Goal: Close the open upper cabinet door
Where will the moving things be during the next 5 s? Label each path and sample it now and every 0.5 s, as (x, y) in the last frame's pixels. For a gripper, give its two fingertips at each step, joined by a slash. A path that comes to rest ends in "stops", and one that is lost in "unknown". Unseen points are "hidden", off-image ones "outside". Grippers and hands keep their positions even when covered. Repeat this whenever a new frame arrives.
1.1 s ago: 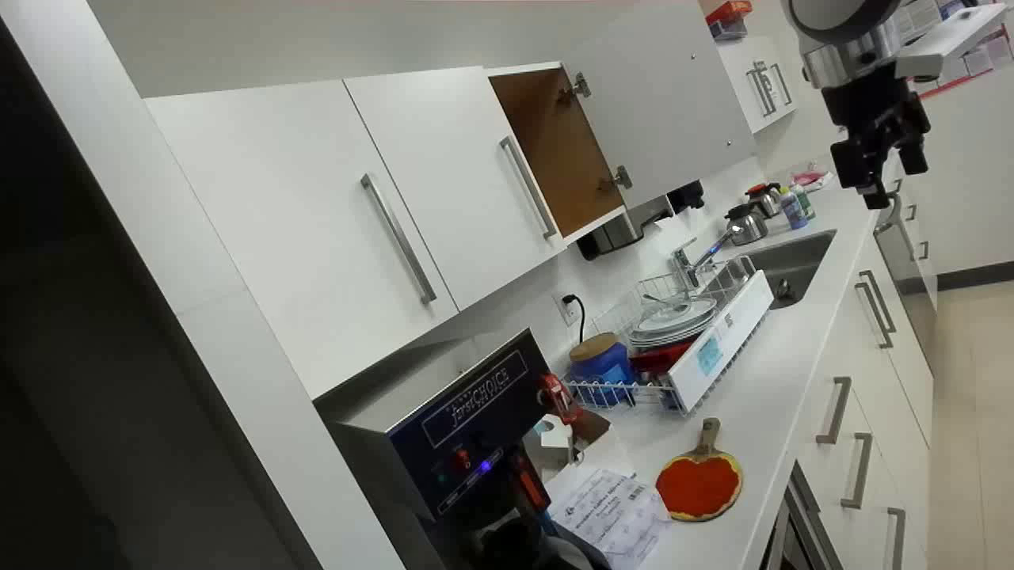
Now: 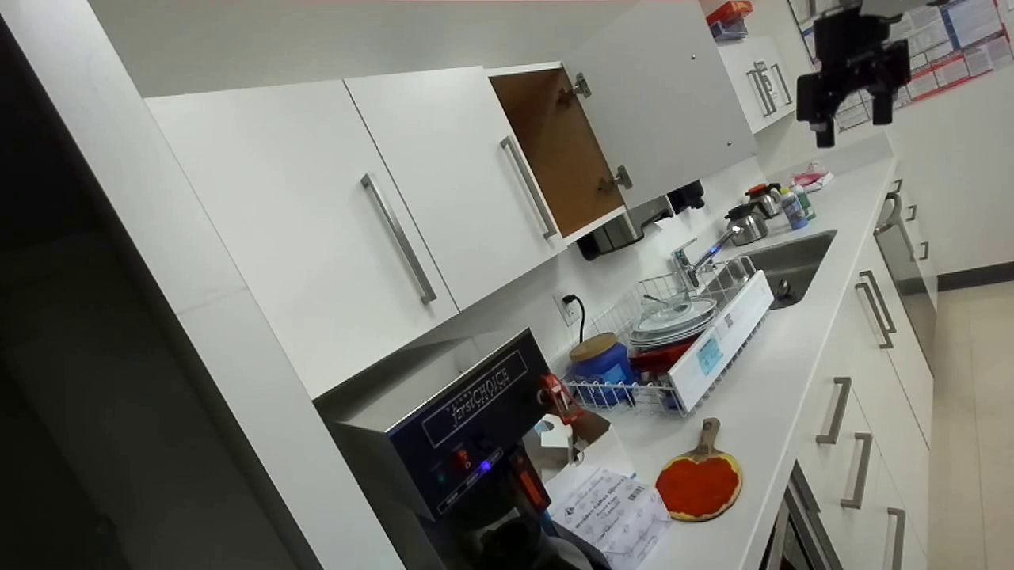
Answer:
gripper: (879, 125)/(828, 146) (846, 58)/(787, 68) (823, 65)/(765, 69) (793, 82)/(743, 77) (802, 83)/(761, 70) (801, 83)/(761, 69) (791, 86)/(759, 67) (782, 95)/(756, 72) (769, 107)/(745, 83) (751, 114)/(730, 92) (745, 114)/(736, 105)

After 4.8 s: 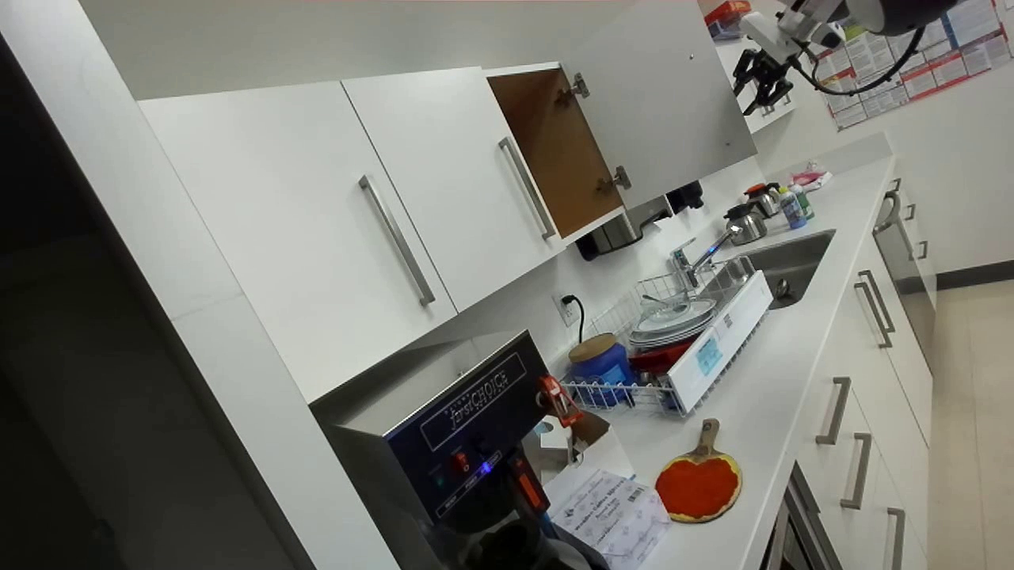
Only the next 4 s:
white cabinet door with metal handle: (654, 98) (649, 100) (643, 102) (635, 104) (617, 111) (601, 120) (585, 130) (568, 140) (564, 142)
gripper: (746, 114)/(731, 100) (742, 112)/(740, 111) (726, 116)/(726, 116) (696, 128)/(696, 128) (664, 137)/(664, 137) (626, 155)/(626, 155) (593, 172)/(593, 172) (580, 181)/(580, 181) (666, 178)/(665, 178)

